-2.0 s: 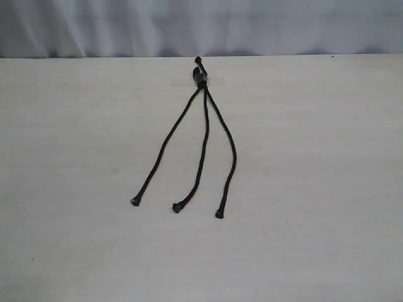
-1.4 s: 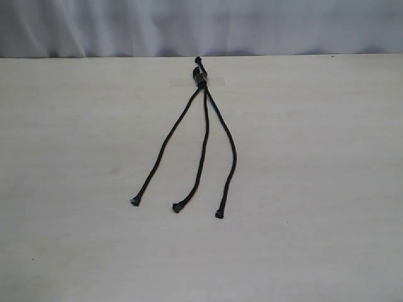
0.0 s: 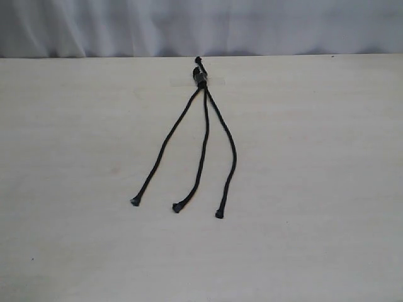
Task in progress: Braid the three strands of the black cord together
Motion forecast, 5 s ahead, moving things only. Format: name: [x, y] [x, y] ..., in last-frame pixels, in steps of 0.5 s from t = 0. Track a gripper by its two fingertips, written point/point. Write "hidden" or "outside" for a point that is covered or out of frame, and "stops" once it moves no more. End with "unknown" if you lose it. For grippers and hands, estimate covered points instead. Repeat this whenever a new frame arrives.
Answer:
robot's left gripper: outside outside outside outside outside outside outside outside outside outside [0, 148]/[0, 148]
robot's right gripper: outside outside outside outside [378, 144]/[381, 144] [377, 145]/[380, 145] [377, 145]/[380, 145] [376, 146]/[379, 146] [369, 151]/[372, 152] [364, 145]/[367, 145] [299, 149]/[301, 149]

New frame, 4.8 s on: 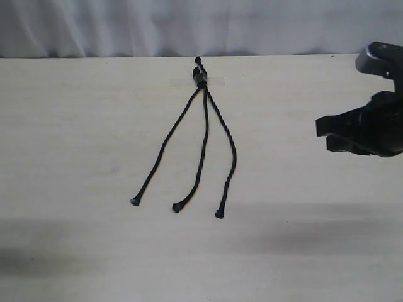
black three-strand cord: [196, 142] [196, 142] [196, 142] [194, 142] [188, 140] [182, 139] [181, 138] [181, 138] [181, 138] [188, 138] [196, 132]
robot's left gripper: outside [32, 147]/[33, 147] [72, 142]/[72, 142] [73, 142]/[73, 142] [74, 139]/[74, 139] [74, 137]/[74, 137] [74, 137]/[74, 137] [74, 135]/[75, 135] [75, 134]/[75, 134] [75, 134]/[75, 134] [81, 133]/[81, 133]
robot's right gripper: [328, 145]/[331, 145] [236, 148]/[238, 148] [195, 152]/[212, 148] [195, 164]/[205, 162] [175, 129]/[178, 128] [124, 146]/[126, 146] [136, 143]/[138, 143] [151, 157]/[173, 153] [149, 162]/[171, 160] [178, 161]/[180, 160] [214, 125]/[217, 125]

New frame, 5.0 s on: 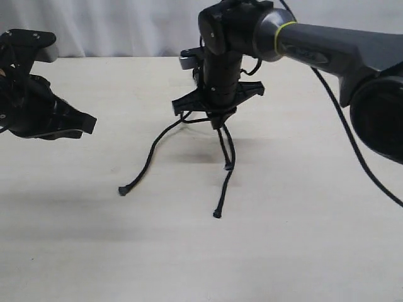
black three-strand cord: [196, 132] [203, 134] [208, 135] [209, 136] [209, 134] [191, 130] [171, 130] [188, 129] [202, 128] [199, 127] [198, 127]
robot's left gripper: [81, 133]/[81, 133] [82, 132]/[83, 132] [82, 132]/[83, 132] [82, 132]/[83, 132] [82, 132]/[83, 132] [82, 131]/[83, 131] [86, 131]/[86, 131] [84, 131]/[84, 131] [111, 127]/[111, 127] [137, 163]/[138, 163] [123, 149]/[123, 149]
robot's right gripper: [214, 125]/[217, 125] [257, 144]/[260, 143] [231, 129]/[254, 127] [223, 165]/[245, 163] [221, 155]/[224, 155] [164, 130]/[167, 131] [144, 146]/[147, 147] [190, 158]/[193, 158] [236, 143]/[238, 143] [214, 137]/[216, 138] [210, 140]/[212, 141]

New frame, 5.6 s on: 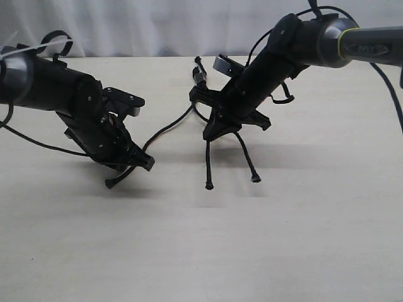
black three-strand cord: [196, 128] [197, 128] [195, 132] [194, 134] [194, 135] [193, 135] [193, 135] [193, 135] [197, 135] [205, 132] [220, 130]
robot's left gripper: [127, 170]/[127, 170] [155, 183]/[155, 183] [151, 193]/[151, 193] [150, 194]/[150, 194] [144, 195]/[144, 195] [102, 169]/[102, 169] [97, 140]/[97, 140] [79, 120]/[79, 120] [79, 119]/[79, 119] [85, 115]/[85, 115] [152, 161]/[152, 161]
robot's right gripper: [205, 138]/[207, 139] [189, 117]/[191, 118] [170, 123]/[172, 124] [156, 131]/[167, 138] [151, 119]/[175, 136] [165, 129]/[190, 142] [155, 174]/[185, 173] [150, 182]/[174, 174] [168, 179]/[170, 178] [210, 160]/[212, 158] [243, 141]/[245, 139]

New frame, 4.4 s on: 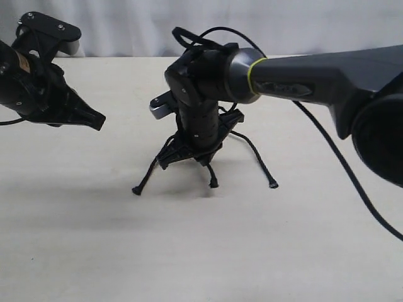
black three-strand cord: [202, 132] [217, 130] [227, 128] [230, 129] [224, 133] [213, 137] [208, 140] [206, 142] stops
robot's left gripper: [80, 119]/[80, 119] [137, 148]/[137, 148] [168, 161]/[168, 161] [173, 165]/[173, 165] [172, 165]/[173, 165] [172, 165]/[173, 165] [172, 166]/[172, 167] [174, 188]/[174, 188] [174, 191]/[175, 192] [162, 174]/[162, 174] [59, 144]/[60, 144]
robot's right gripper: [201, 162]/[203, 161] [237, 142]/[240, 141] [260, 136]/[262, 134] [268, 132]/[270, 130] [254, 155]/[256, 154] [227, 175]/[229, 174] [230, 182]/[232, 181] [210, 191]/[212, 191] [199, 189]/[215, 188] [221, 172]/[239, 168] [306, 148]/[309, 148]

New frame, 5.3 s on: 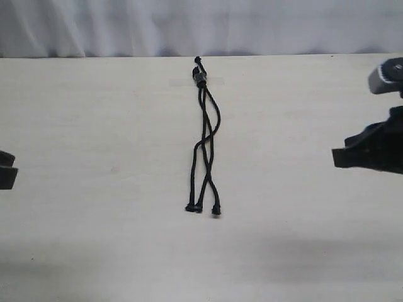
robot's left gripper: [8, 164]/[8, 164] [20, 166]/[20, 166] [19, 162]/[19, 162] [19, 162]/[19, 162] [19, 162]/[19, 162] [19, 162]/[19, 162] [19, 162]/[19, 162] outside outside outside outside
robot's right gripper: [350, 149]/[353, 148] outside outside outside outside stops

